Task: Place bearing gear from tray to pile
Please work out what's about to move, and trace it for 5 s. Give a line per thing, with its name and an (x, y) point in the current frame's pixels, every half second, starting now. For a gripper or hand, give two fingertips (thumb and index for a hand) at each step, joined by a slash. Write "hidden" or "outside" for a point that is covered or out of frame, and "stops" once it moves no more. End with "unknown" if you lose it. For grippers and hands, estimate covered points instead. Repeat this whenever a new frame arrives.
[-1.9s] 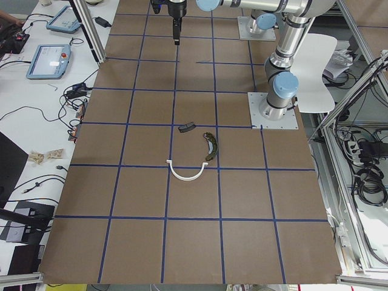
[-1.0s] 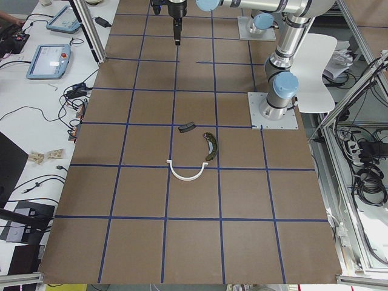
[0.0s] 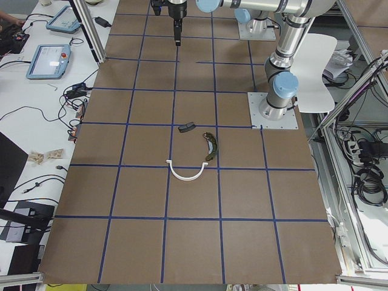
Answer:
robot's right gripper: outside outside outside outside outside outside outside outside outside outside (183, 28)/(184, 26)

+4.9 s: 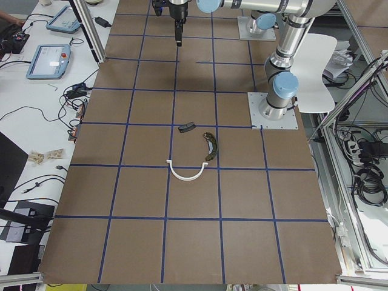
small black bearing gear: hidden hidden hidden (180, 62) (180, 62) (180, 62) (180, 62) (180, 62) (180, 62) (178, 66) (174, 77)
robot's left gripper: (179, 46)/(180, 34) (179, 46)/(180, 34) (179, 46)/(180, 34) (177, 49)/(178, 37) (173, 52)/(172, 41) (176, 60)/(176, 50) (180, 63)/(180, 54) (180, 66)/(180, 57) (179, 65)/(179, 59) (179, 64)/(179, 61) (174, 69)/(174, 67)
robot's right gripper: (184, 21)/(185, 19) (180, 53)/(181, 52) (180, 59)/(183, 54) (180, 25)/(182, 16) outside outside outside outside outside stops

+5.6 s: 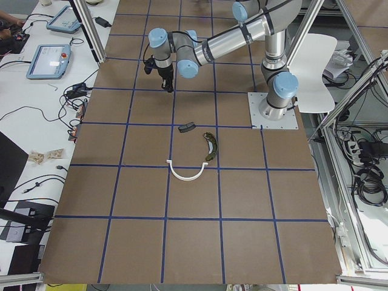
small black bearing gear: (170, 90) (176, 109) (182, 128) (186, 133) (189, 135) stops
robot's left gripper: (171, 98)/(172, 95) (179, 125)/(179, 122) (185, 133)/(185, 129) (185, 136)/(186, 130) (177, 126)/(180, 113) (174, 109)/(178, 95) (174, 91)/(178, 78) (173, 86)/(177, 73) (173, 72)/(175, 60) (177, 63)/(177, 52) (179, 65)/(179, 55)
robot's right gripper: outside outside outside outside (193, 1)/outside (186, 26)/(185, 25) (177, 56)/(176, 54) (176, 58)/(174, 52) (175, 24)/(173, 16) outside outside

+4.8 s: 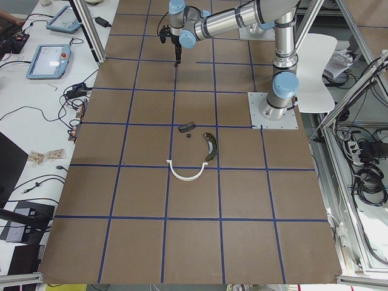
small black bearing gear: (176, 65) (176, 66) (177, 67) (176, 65) (174, 65) (172, 79) (178, 106) (184, 133) (187, 142) stops
person's hand: outside outside (21, 25)/(24, 25) (28, 17)/(31, 18) (33, 10)/(37, 13) (36, 11)/(40, 12) (40, 12)/(46, 12) (44, 13)/(51, 11) stops
robot's left gripper: (179, 63)/(179, 53) (178, 67)/(178, 57) (178, 69)/(178, 62) (176, 68)/(176, 64) (174, 66)/(175, 63) (168, 78)/(168, 75) (174, 111)/(175, 108) (187, 143)/(188, 140) (186, 140)/(187, 137) stops

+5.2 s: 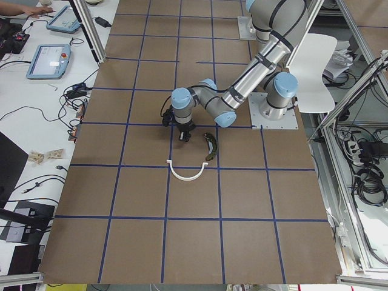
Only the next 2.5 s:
robot's left gripper: (186, 140)/(187, 136) (177, 132)/(180, 121) (172, 84)/(175, 74) (182, 54)/(184, 44) (187, 47)/(189, 34) (189, 44)/(191, 31)

